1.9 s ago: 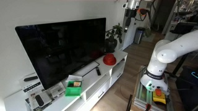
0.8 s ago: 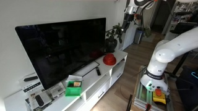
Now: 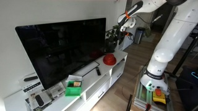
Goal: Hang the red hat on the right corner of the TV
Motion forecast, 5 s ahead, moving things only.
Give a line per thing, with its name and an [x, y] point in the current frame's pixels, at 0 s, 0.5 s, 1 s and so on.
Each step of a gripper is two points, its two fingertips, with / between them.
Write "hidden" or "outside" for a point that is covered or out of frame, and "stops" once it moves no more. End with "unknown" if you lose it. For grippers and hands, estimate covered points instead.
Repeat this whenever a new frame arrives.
red hat: [110, 60] [110, 60] [110, 60] [110, 60] [110, 60] [110, 60] [110, 59] [112, 58] [115, 53] [115, 45] [115, 42]
gripper: [119, 44]/[115, 44] [119, 46]/[114, 46] [120, 47]/[115, 47] [115, 51]/[110, 51] [114, 54]/[109, 55] [112, 55]/[107, 57] [110, 56]/[108, 57] [112, 56]/[111, 56] [116, 51]/[116, 51] [118, 42]/[117, 42] [117, 39]/[117, 39]

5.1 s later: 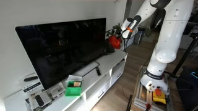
red hat: [115, 42] [115, 33] [112, 26] [111, 21] [110, 19] [109, 18] [107, 19] [107, 19] [106, 20] [106, 21] [106, 22]
gripper: [117, 39]/[117, 39] [118, 31]/[118, 31] [114, 25]/[114, 25] [114, 19]/[114, 19] [113, 17]/[113, 18] [113, 17]/[113, 18] [113, 17]/[112, 18] [111, 18]/[111, 18] [111, 19]/[111, 20] [110, 20]/[110, 20] [111, 21]/[111, 21]

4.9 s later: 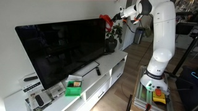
gripper: [111, 21]/[111, 21] [111, 22]/[111, 22] [111, 22]/[111, 24] [112, 21]/[111, 25] [113, 21]/[111, 26] [115, 19]/[114, 25] [119, 19]/[117, 24] [123, 21]/[121, 24] [124, 20]/[121, 22] [124, 18]/[120, 19] [123, 16]/[119, 18]

